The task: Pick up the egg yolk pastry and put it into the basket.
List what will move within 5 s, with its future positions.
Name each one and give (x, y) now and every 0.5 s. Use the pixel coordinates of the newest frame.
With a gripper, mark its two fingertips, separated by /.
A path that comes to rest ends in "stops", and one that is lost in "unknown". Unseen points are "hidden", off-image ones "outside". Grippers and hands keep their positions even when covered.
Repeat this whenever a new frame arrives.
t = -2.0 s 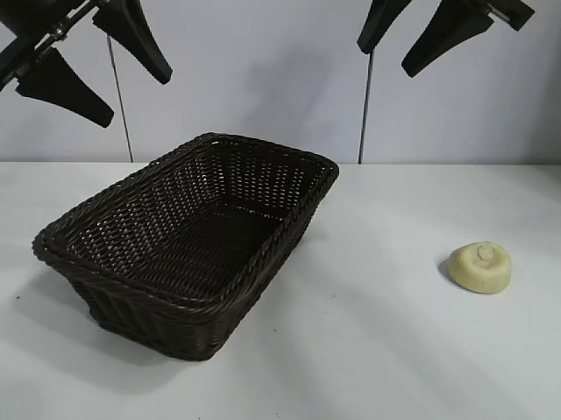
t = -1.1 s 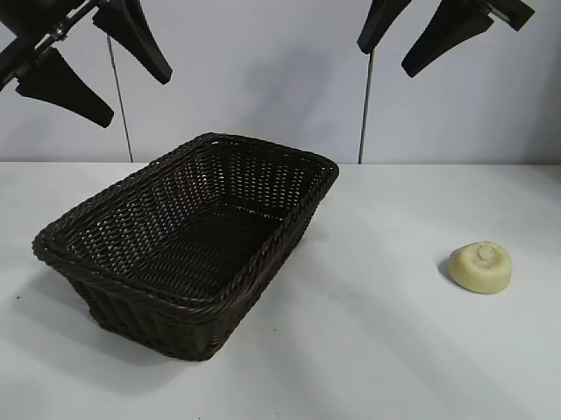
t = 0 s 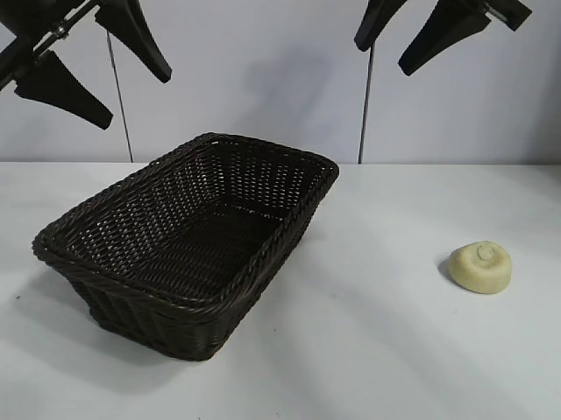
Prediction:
robot's left gripper: (113, 123)/(152, 95) (88, 112)/(131, 80) (11, 74)/(66, 38) (27, 216)/(86, 176) (29, 285)/(83, 238) (45, 260)/(90, 212) (33, 289)/(81, 239) (37, 283)/(83, 234) (85, 333)/(127, 287) (98, 359)/(137, 316) (111, 341)/(132, 317)

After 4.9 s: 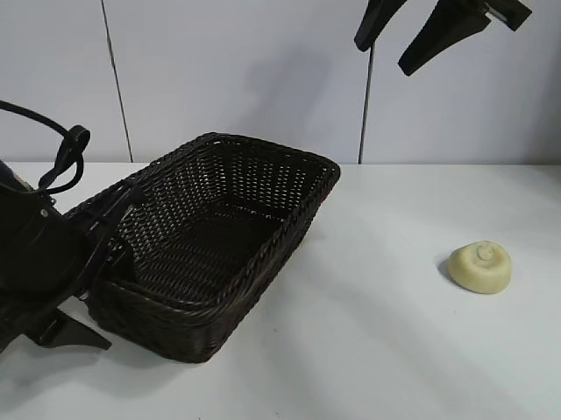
dark wicker basket: (188, 246) (206, 246) (196, 243) (224, 215) (261, 234) (282, 226) (274, 229) (274, 241) (276, 249) (275, 254) (275, 255)
robot's left gripper: (105, 349)/(132, 319) (127, 319)/(137, 308) (116, 324)/(124, 315) (96, 276)/(105, 269) (120, 249)/(130, 246) (147, 212)/(156, 210) (132, 229)/(140, 227) (145, 245)/(153, 242) (145, 245)/(153, 242) (131, 248)/(168, 237) (114, 202)/(153, 192)

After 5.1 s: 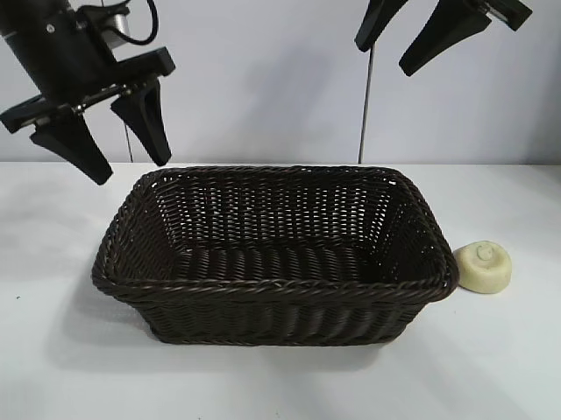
robot's left gripper: (110, 181)/(149, 171) (98, 90)/(138, 73) (130, 121)/(168, 95) (126, 128)/(164, 105) stops
robot's right gripper: (372, 56)/(401, 71) (372, 56)/(401, 71) (372, 56)/(401, 71) (372, 56)/(401, 71) (372, 57)/(401, 71) (373, 57)/(402, 72) (436, 77)/(467, 81) (502, 76)/(534, 81) (516, 187)/(549, 190) (512, 200)/(547, 202) (496, 232)/(533, 235)

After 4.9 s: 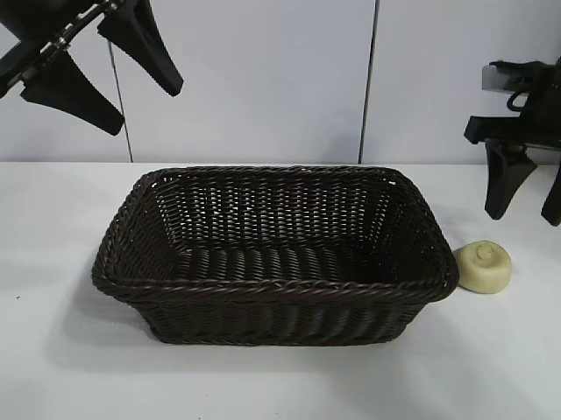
yellow egg yolk pastry: (479, 267) (479, 267) (481, 266) (483, 254) (498, 159) (449, 135) (387, 130) (329, 130) (310, 204) (310, 264) (314, 266)
robot's right gripper: (503, 219)/(540, 222) (479, 263)/(515, 267) (472, 273)/(506, 277) (484, 269)/(495, 270) (500, 171)/(511, 172) (501, 120)/(512, 123) (405, 124)/(415, 126) (329, 128)/(340, 130) (312, 200)/(323, 200) (300, 225)/(326, 226) (295, 184)/(326, 187)

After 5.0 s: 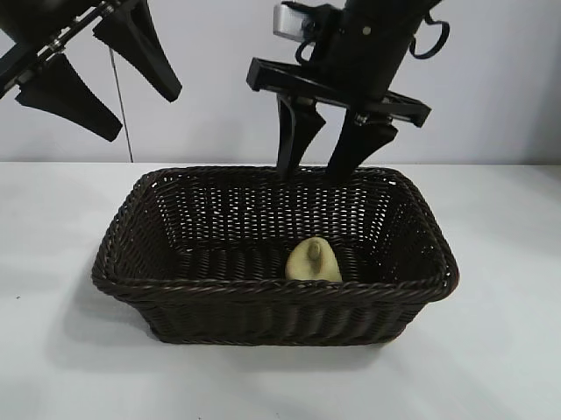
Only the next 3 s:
robot's right gripper: (294, 176)/(326, 180) (305, 95)/(337, 100) (335, 93)/(367, 95) (398, 56)/(430, 59) (415, 88)/(448, 89) stops

